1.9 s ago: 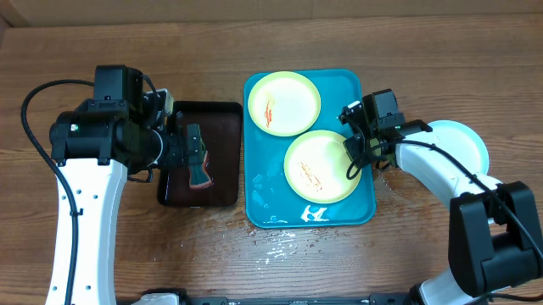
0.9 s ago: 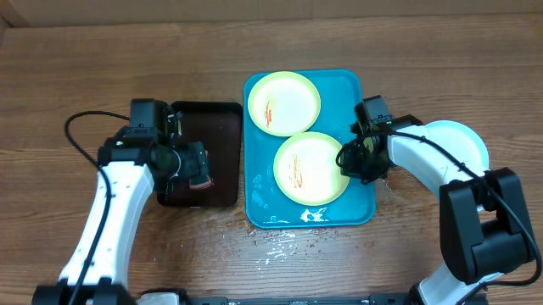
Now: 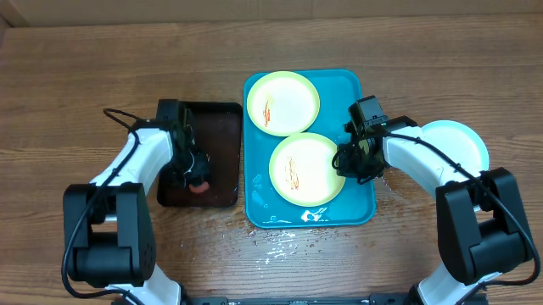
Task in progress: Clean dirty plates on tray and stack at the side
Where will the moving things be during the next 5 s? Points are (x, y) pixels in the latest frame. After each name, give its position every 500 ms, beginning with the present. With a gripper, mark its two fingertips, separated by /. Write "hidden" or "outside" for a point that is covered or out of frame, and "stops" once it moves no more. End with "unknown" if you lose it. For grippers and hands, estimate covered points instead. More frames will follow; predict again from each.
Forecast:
green and orange sponge: (198, 177) (247, 161) (285, 152) (281, 171) (294, 179) (278, 179) (286, 172) (301, 176) (271, 171) (234, 154) (199, 167)
robot's left gripper: (197, 180)/(197, 180) (224, 145)/(224, 145) (297, 158)/(297, 158) (273, 171)/(273, 171) (302, 181)/(303, 181) (263, 178)/(264, 178) (282, 165)/(282, 165) (303, 180)/(303, 180) (269, 180)/(270, 180) (222, 146)/(222, 146) (190, 172)/(193, 171)

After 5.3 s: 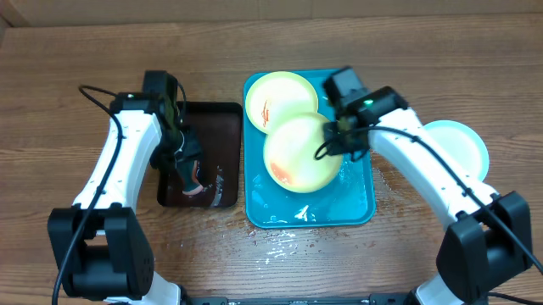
yellow plate with thin red smears: (303, 152) (227, 122) (229, 124) (229, 126) (237, 124) (300, 115) (439, 114) (449, 156) stops
yellow plate with red streak: (282, 103) (282, 103) (282, 103) (282, 103) (282, 103) (282, 103) (282, 103) (282, 103) (282, 103) (282, 103) (295, 125)
robot's left gripper: (178, 165)/(196, 158) (162, 142)/(188, 132) (155, 144)/(184, 133) (156, 143)/(183, 133) (155, 144)/(184, 133) (153, 144)/(186, 132) stops
robot's right gripper: (341, 144)/(341, 144) (269, 110)/(269, 110) (264, 121)/(264, 121) (262, 124)/(262, 124) (263, 124)/(263, 124) (331, 101)/(331, 101) (472, 152)/(472, 152) (458, 157)/(474, 176) (337, 98)/(361, 97) (311, 107)/(329, 105) (331, 123)/(332, 123)

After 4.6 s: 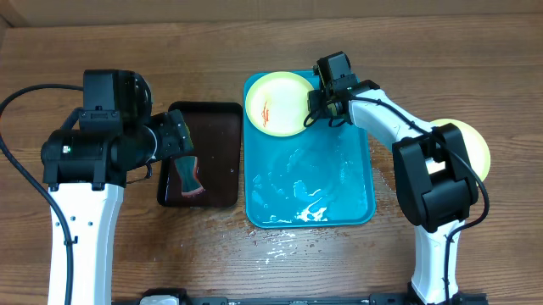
yellow plate with red streak: (282, 103) (299, 130) (296, 152) (294, 163) stops
green and orange sponge: (189, 175) (189, 175) (189, 175) (189, 175) (190, 177) (193, 177) (197, 169) (199, 171) stops
robot's left gripper: (151, 145)/(187, 131) (150, 145)/(187, 131) (150, 146)/(187, 133) (157, 155)/(190, 144) (169, 175)/(196, 166) (189, 179)/(189, 179) (195, 167)/(195, 167) (197, 167)/(202, 166) (189, 173)/(208, 168) (188, 173)/(207, 167) (185, 166)/(206, 160)
robot's right gripper: (318, 106)/(323, 105) (337, 125)/(337, 125) (329, 159)/(329, 159) (335, 154)/(344, 154) (339, 152)/(350, 152) (339, 152)/(350, 152) (343, 150)/(350, 151) (343, 151)/(351, 151) (343, 151)/(352, 151) stops

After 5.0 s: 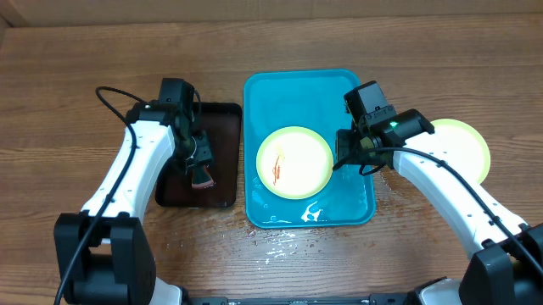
green and orange sponge: (200, 173) (200, 173) (201, 173) (202, 172) (200, 169) (204, 162) (230, 143) (254, 142) (274, 168) (274, 167) (283, 174)
robot's left gripper: (185, 166)/(206, 160) (181, 165)/(209, 157) (188, 164)/(214, 156) (201, 166)/(201, 166) (197, 155)/(197, 155) (195, 154)/(196, 154) (228, 128)/(228, 128) (279, 130)/(279, 130) (272, 159)/(272, 159) (279, 158)/(280, 158) (291, 170)/(291, 170)
robot's right gripper: (340, 152)/(356, 152) (336, 153)/(361, 154) (336, 155)/(362, 155) (337, 154)/(359, 154) (340, 154)/(360, 154) (336, 153)/(348, 153) (332, 162)/(332, 162) stops

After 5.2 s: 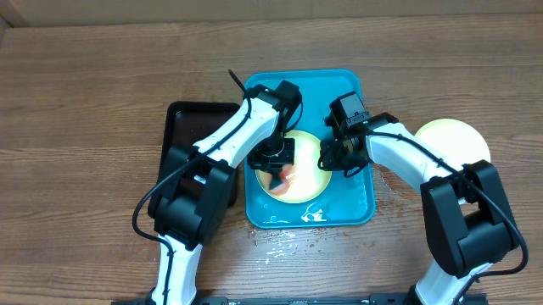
yellow plate with red streak: (294, 166) (293, 166) (293, 167) (292, 167) (292, 167) (292, 167) (299, 173) (260, 147) (236, 131) (220, 120) (217, 117)
green and orange sponge: (278, 179) (271, 167) (290, 174) (282, 182) (260, 165) (215, 157) (198, 171) stops
robot's left gripper: (272, 172)/(272, 172) (265, 158)/(265, 158) (298, 165)/(299, 165) (281, 182)/(281, 182) (251, 159)/(251, 159) (208, 141)/(208, 141) (177, 171)/(204, 162) (158, 136)/(200, 119) (129, 137)/(175, 116) stops
robot's right gripper: (330, 164)/(330, 164) (329, 164)/(329, 164) (330, 165)/(330, 165) (330, 165)/(330, 165) (328, 165)/(328, 165) (328, 165)/(329, 165) (335, 172)/(335, 172) (301, 127)/(301, 127) (262, 113)/(263, 113) (257, 115)/(257, 115) (257, 115)/(257, 115)

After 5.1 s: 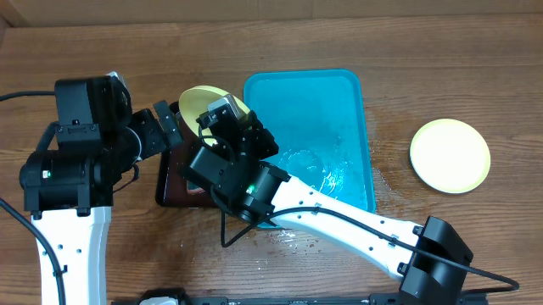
yellow plate with red streak: (217, 117) (219, 114) (260, 112) (370, 113) (438, 122) (446, 143) (450, 153) stops
robot's left gripper: (129, 141)/(175, 119) (132, 148)/(178, 127) (132, 145)/(177, 124) (132, 147)/(178, 126) (132, 145)/(178, 125) (132, 146)/(179, 128) (117, 168)/(168, 149) (112, 180)/(164, 159) stops
robot's right gripper: (257, 115)/(257, 115) (259, 113)/(259, 113) (275, 116)/(275, 116) (422, 102)/(422, 102) (458, 169)/(458, 169) (464, 172)/(478, 195) (410, 120)/(440, 129) (367, 137)/(408, 134) (376, 128)/(420, 123) (382, 153)/(426, 144) (379, 177)/(421, 165)

